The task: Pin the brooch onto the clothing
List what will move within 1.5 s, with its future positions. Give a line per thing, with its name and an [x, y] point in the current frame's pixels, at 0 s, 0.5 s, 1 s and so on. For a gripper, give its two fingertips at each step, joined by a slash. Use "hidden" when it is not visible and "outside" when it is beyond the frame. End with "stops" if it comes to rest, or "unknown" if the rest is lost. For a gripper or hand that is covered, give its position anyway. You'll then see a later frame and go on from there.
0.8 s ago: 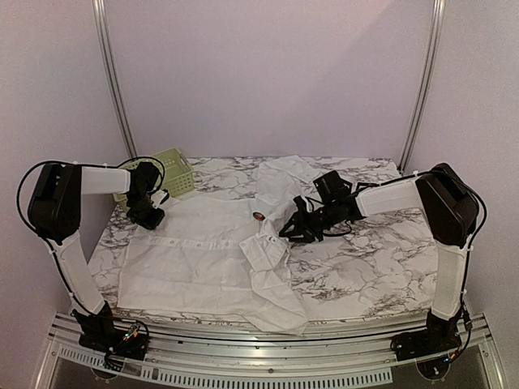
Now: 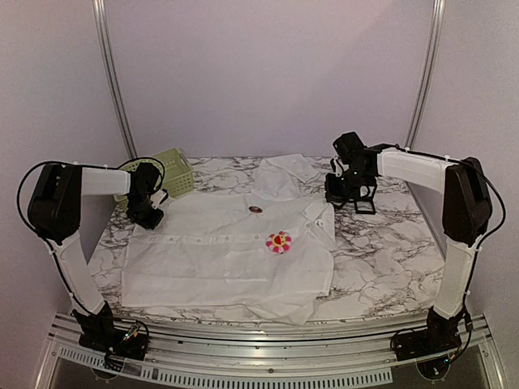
robot's left gripper: [149, 227]/[149, 227] [149, 227]/[149, 227] [157, 243]/[158, 244] [156, 243]/[157, 244]
robot's right gripper: [329, 200]/[330, 200] [330, 199]/[343, 197] [304, 269]/[305, 268] [307, 309]/[308, 309]

